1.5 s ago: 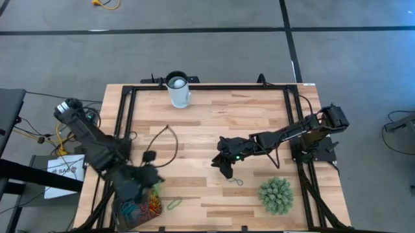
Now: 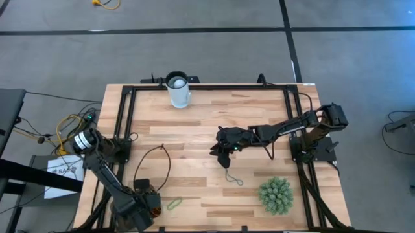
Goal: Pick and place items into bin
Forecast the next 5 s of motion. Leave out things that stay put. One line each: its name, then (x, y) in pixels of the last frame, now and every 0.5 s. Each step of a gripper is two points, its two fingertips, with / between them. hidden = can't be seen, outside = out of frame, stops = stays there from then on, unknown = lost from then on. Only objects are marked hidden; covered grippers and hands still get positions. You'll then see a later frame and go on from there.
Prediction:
robot's left gripper: (146, 202)/(146, 202) (150, 198)/(150, 199) (147, 195)/(146, 201) (158, 181)/(157, 186) (156, 173)/(155, 177) (157, 182)/(157, 186) (162, 192)/(162, 197) stops
robot's right gripper: (210, 153)/(210, 150) (210, 154)/(211, 150) (210, 156)/(211, 152) (199, 175)/(199, 170) (180, 200)/(178, 196) (178, 204)/(177, 200) (180, 212)/(180, 212) (179, 215)/(179, 215) (182, 211)/(182, 210) (185, 210)/(184, 204) (186, 208)/(186, 206)

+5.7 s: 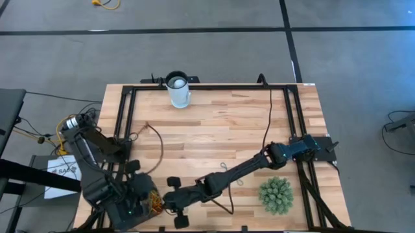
green rubber band: hidden hidden (180, 208) hidden hidden hidden hidden (147, 211) (147, 210) stops
robot's left gripper: (153, 184)/(154, 188) (167, 208)/(167, 212) (185, 208)/(184, 212) (186, 205)/(184, 212) (187, 203)/(186, 208) (188, 211)/(188, 211) (175, 202)/(175, 203) (147, 208)/(147, 208) (144, 205)/(144, 205) (144, 199)/(144, 201) (150, 191)/(151, 196)
robot's right gripper: (162, 209)/(162, 209) (187, 212)/(186, 210) (208, 192)/(208, 190) (216, 200)/(216, 199) (215, 200)/(215, 199) (216, 199)/(216, 198) (218, 197)/(218, 196) (221, 200)/(221, 199) (219, 198)/(219, 197) (217, 189)/(217, 187) (233, 174)/(233, 169)

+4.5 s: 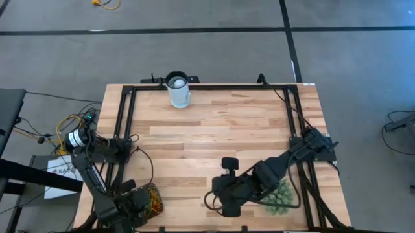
teal rubber band: (231, 174) (231, 174) (231, 174) (231, 174) (231, 174) (210, 175) (193, 175) stops
robot's left gripper: (144, 199)/(144, 201) (150, 191)/(151, 196) (158, 154)/(160, 159) (158, 148)/(160, 152) (164, 154)/(166, 158) (169, 161)/(171, 165) (185, 168)/(187, 172) (190, 173)/(191, 178) (193, 175)/(194, 179) stops
robot's right gripper: (217, 189)/(217, 187) (233, 174)/(233, 169) (247, 159)/(247, 155) (231, 182)/(231, 179) (229, 182)/(229, 179) (210, 182)/(210, 182) (193, 177)/(193, 177) (192, 174)/(192, 174) (193, 175)/(193, 175) (192, 175)/(192, 175) (193, 178)/(193, 176)

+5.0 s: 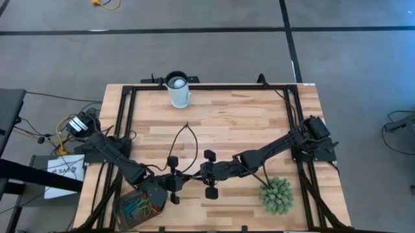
teal rubber band: (193, 175) hidden hidden (140, 205) stops
robot's left gripper: (193, 177)/(193, 177) (176, 196)/(176, 196) (131, 203)/(131, 203) (135, 207)/(136, 211) (148, 181)/(147, 186) (136, 126)/(137, 128) (153, 143)/(153, 143) (160, 137)/(160, 137) stops
robot's right gripper: (193, 178)/(193, 176) (205, 194)/(204, 189) (207, 195)/(207, 189) (207, 194)/(207, 189) (225, 173)/(224, 168) (249, 145)/(249, 141) (254, 139)/(254, 136) (254, 140)/(253, 137) (257, 144)/(256, 140) (260, 146)/(259, 143) (260, 136)/(260, 133)

